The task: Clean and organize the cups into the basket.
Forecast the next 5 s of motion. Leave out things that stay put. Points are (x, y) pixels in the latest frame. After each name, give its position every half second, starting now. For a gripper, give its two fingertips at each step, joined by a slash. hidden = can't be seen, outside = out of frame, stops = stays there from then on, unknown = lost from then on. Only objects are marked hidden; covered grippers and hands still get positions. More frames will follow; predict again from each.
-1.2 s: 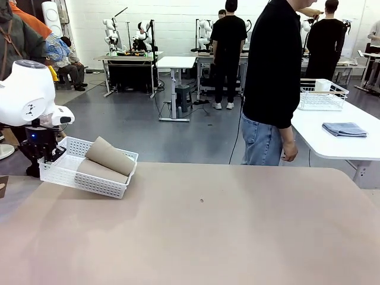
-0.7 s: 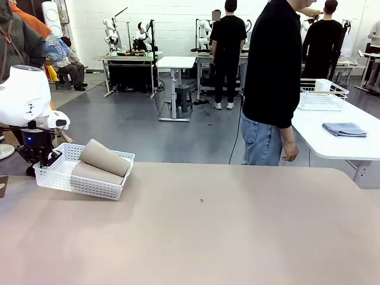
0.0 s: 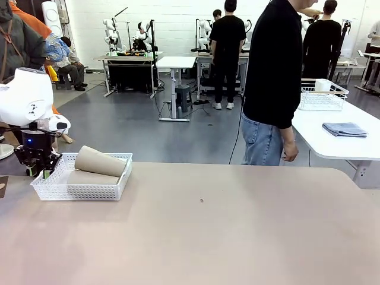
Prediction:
robot's left gripper: (46, 177)/(35, 175) (50, 176)/(28, 171) (57, 170)/(30, 165) (62, 156)/(29, 153) (55, 172)/(20, 169) (57, 168)/(22, 165) (32, 137)/(9, 153) outside outside outside outside

